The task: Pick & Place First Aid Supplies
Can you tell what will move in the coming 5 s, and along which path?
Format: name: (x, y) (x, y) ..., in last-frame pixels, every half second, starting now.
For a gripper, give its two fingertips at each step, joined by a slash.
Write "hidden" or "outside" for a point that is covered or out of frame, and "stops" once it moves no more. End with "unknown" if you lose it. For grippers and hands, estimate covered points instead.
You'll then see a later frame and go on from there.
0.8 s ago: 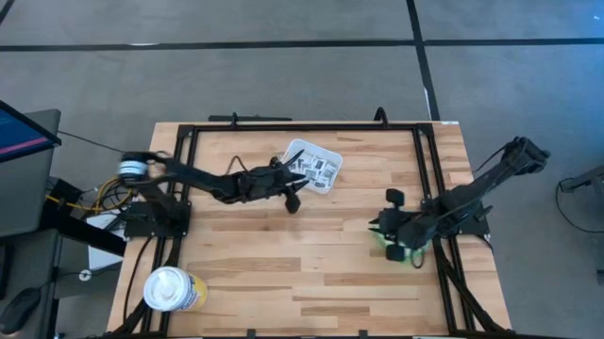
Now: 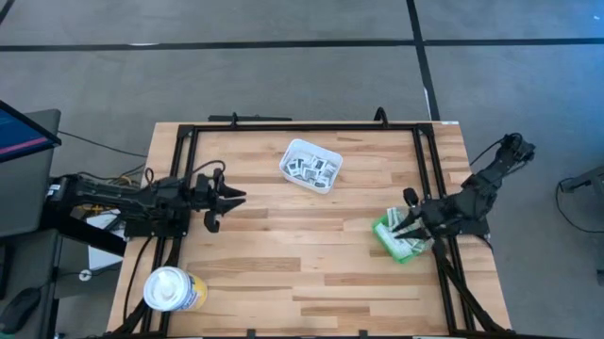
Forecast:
robot's left gripper: (246, 193)/(246, 199) (248, 183)/(249, 188) (251, 184)/(252, 189) (251, 185)/(252, 190) (251, 184)/(252, 189) (251, 184)/(252, 189) (251, 184)/(252, 189) (251, 184)/(252, 189) (251, 184)/(252, 189) (251, 185)/(252, 189) (241, 175)/(242, 180)
robot's right gripper: (393, 237)/(391, 232) (402, 229)/(399, 224) (383, 218)/(381, 214) (379, 209)/(379, 205) stops

